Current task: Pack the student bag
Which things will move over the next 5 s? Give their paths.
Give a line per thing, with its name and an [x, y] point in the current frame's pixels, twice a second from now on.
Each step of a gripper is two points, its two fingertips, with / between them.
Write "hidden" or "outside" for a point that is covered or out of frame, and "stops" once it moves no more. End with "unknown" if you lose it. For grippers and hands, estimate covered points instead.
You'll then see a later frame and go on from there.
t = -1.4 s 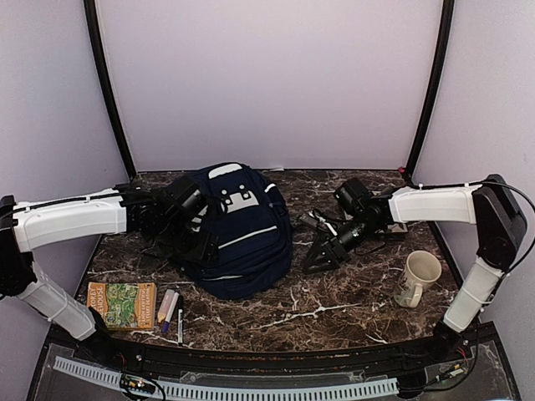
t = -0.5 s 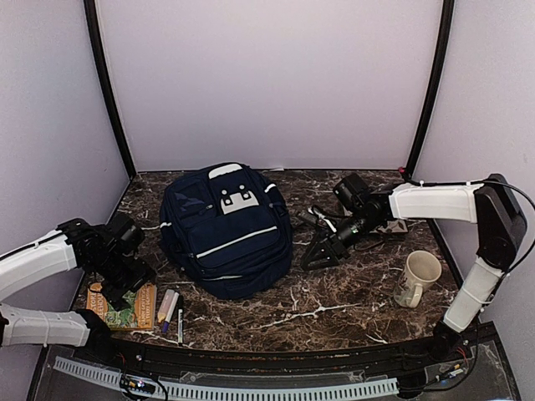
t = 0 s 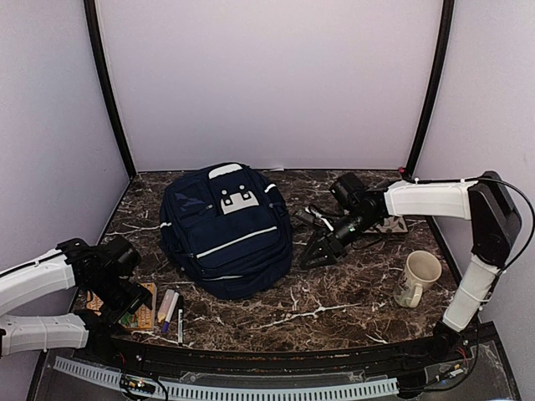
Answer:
orange and green paperback book: [122, 306] [119, 297] [116, 288] [114, 284] [114, 282] [138, 247] [142, 235] [142, 234] [145, 236] [151, 252] [153, 277]
pink highlighter: [166, 306] [166, 306] [166, 306] [166, 306] [166, 306] [166, 306] [166, 306] [166, 306] [166, 306] [165, 309] [164, 318]
robot's left gripper: [129, 333]/[149, 308] [126, 317]/[145, 292] [113, 303]/[131, 278] [101, 293]/[120, 267] [98, 299]/[116, 274] [117, 255]/[134, 238] [122, 236]/[138, 221] [122, 216]/[138, 205] [131, 217]/[146, 208] [152, 227]/[169, 220] [134, 241]/[156, 231]
robot's right gripper: [302, 267]/[301, 260] [300, 270]/[299, 264] [300, 271]/[300, 265] [301, 272]/[300, 266] [301, 272]/[301, 267] [282, 245]/[284, 240] [204, 237]/[210, 231] [214, 225]/[220, 224] [240, 213]/[247, 213] [268, 207]/[275, 208] [229, 228]/[239, 223]

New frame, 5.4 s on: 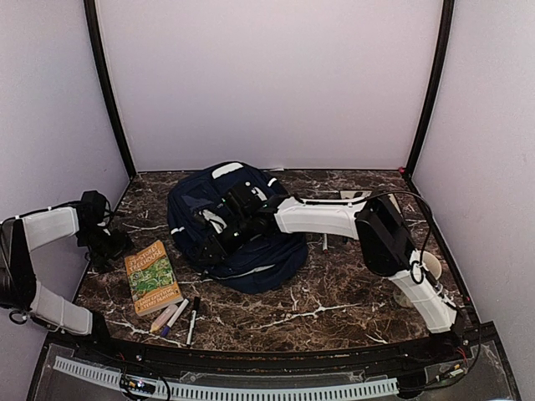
orange and green paperback book: [153, 277] [153, 277] [165, 273] [180, 269] [189, 263] [189, 255] [188, 248] [194, 241] [199, 234] [204, 236] [206, 238]
robot's left gripper: [115, 268]/[136, 252] [130, 278]/[145, 261] [144, 275]/[156, 258] [156, 269]/[166, 257] [161, 272]/[170, 261] [152, 257]/[166, 242] [133, 220]/[149, 206] [140, 232]/[155, 213] [158, 243]/[170, 224] [180, 246]/[188, 230] [185, 237]/[187, 229]
robot's right gripper: [197, 261]/[206, 256] [184, 268]/[194, 263] [180, 274]/[191, 270] [190, 263]/[196, 264] [192, 260]/[195, 261] [193, 261]/[194, 262] [194, 228]/[194, 228] [200, 201]/[200, 202] [205, 221]/[206, 221] [212, 228]/[213, 229] [213, 229]/[214, 230]

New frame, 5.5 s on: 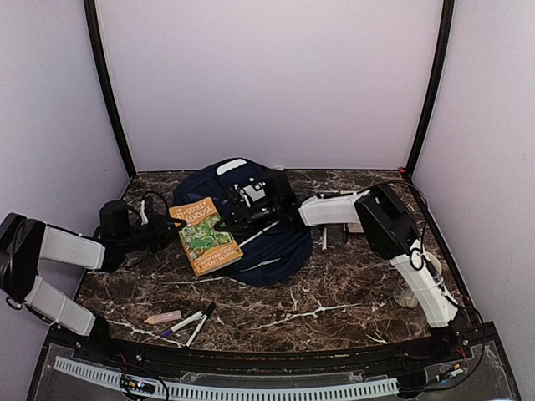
orange and green paperback book: [206, 236] [203, 218] [219, 208] [228, 202] [233, 199] [231, 203] [237, 206] [241, 205] [239, 202] [246, 214] [259, 235]
robot's left gripper: [183, 227]/[185, 223] [174, 192]/[176, 189] [198, 190]/[199, 188] [209, 185]/[209, 183] [211, 182]/[210, 181] [220, 199]/[222, 192] [234, 201]/[234, 199] [235, 203]/[235, 200] [235, 197]/[235, 195] [228, 199]/[234, 192] [230, 211]/[239, 204]
robot's right gripper: [217, 227]/[221, 232] [255, 181]/[263, 180] [256, 195]/[262, 188] [249, 219]/[249, 219] [254, 210]/[250, 212] [245, 208]/[245, 212] [254, 211]/[255, 216] [247, 223]/[254, 225] [250, 217]/[252, 219] [263, 212]/[267, 217] [277, 208]/[281, 215]

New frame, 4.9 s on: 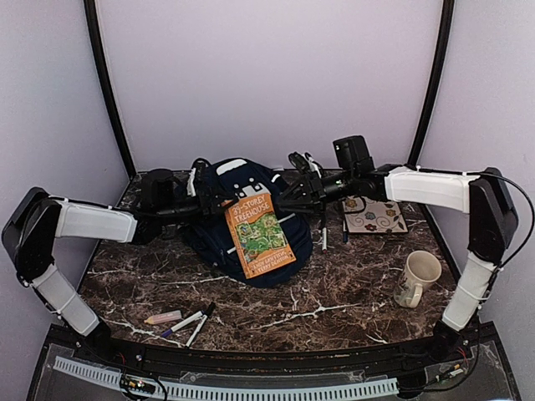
orange and green paperback book: [260, 235] [256, 238] [254, 239] [256, 239] [257, 234] [261, 222] [267, 215] [277, 206] [324, 171] [346, 174] [348, 184]
robot's left gripper: [230, 206]/[238, 200] [214, 219]/[229, 213] [214, 242]/[230, 234] [238, 256]/[251, 247] [248, 248]/[251, 245] [252, 233]/[254, 230] [256, 231]/[257, 229] [253, 232]/[257, 228] [254, 215]/[263, 217] [264, 241]/[275, 251] [266, 239]/[267, 240]
robot's right gripper: [278, 201]/[281, 207] [303, 164]/[305, 172] [312, 204]/[325, 205] [291, 236]/[302, 231] [286, 240]/[295, 236] [287, 215]/[292, 216] [285, 222]/[284, 225] [286, 219]/[286, 221] [339, 176]/[341, 177] [359, 182]/[361, 182] [360, 193]/[362, 194]

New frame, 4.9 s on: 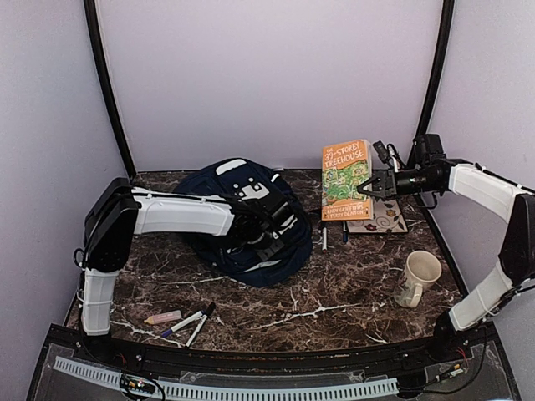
orange and green paperback book: [347, 180] [339, 203] [325, 228] [315, 248] [290, 266] [262, 246] [244, 223] [244, 223] [244, 223] [246, 223] [243, 227]
navy blue backpack: [243, 222] [243, 222] [242, 219] [240, 215] [239, 211] [240, 212] [240, 215] stops
robot's left gripper: [266, 241]/[268, 244] [259, 201]/[261, 203] [251, 193]/[252, 194] [237, 166]/[239, 168] [235, 156]/[236, 157] [229, 155]/[231, 157] [228, 165]/[233, 170] [244, 225]/[256, 242] [254, 234]/[261, 242] [245, 212]/[246, 213] [211, 191]/[213, 192]
robot's right gripper: [359, 189]/[361, 189] [350, 210]/[353, 210] [346, 235]/[348, 235] [339, 246]/[341, 246] [308, 268]/[309, 270] [278, 248]/[281, 251] [258, 224]/[261, 227] [257, 221]/[262, 228] [257, 221]/[262, 228] [262, 222]/[271, 228] [287, 241]/[297, 234]

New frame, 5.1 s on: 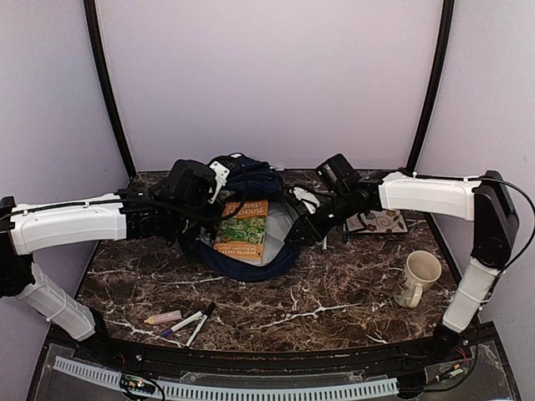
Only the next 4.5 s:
orange and green paperback book: [242, 227] [240, 228] [238, 217] [237, 207] hidden hidden hidden hidden hidden hidden
navy blue backpack: [240, 218] [238, 218] [238, 219] [238, 219] [243, 222] [250, 229] stops
robot's left gripper: [211, 194]/[213, 195] [210, 195]/[212, 196] [208, 197]/[210, 198] [210, 199]/[212, 200] [222, 208]/[224, 209] [248, 233]/[258, 243] [206, 232]/[224, 244] [188, 257]/[202, 266] [200, 268]/[207, 275] [206, 275]/[212, 282]
robot's right gripper: [286, 242]/[295, 233] [251, 262]/[256, 240] [257, 248]/[264, 226] [251, 227]/[259, 208] [272, 260]/[277, 237] [289, 277]/[291, 257] [304, 284]/[295, 266] [307, 245]/[308, 232] [299, 238]/[302, 226] [297, 237]/[300, 225]

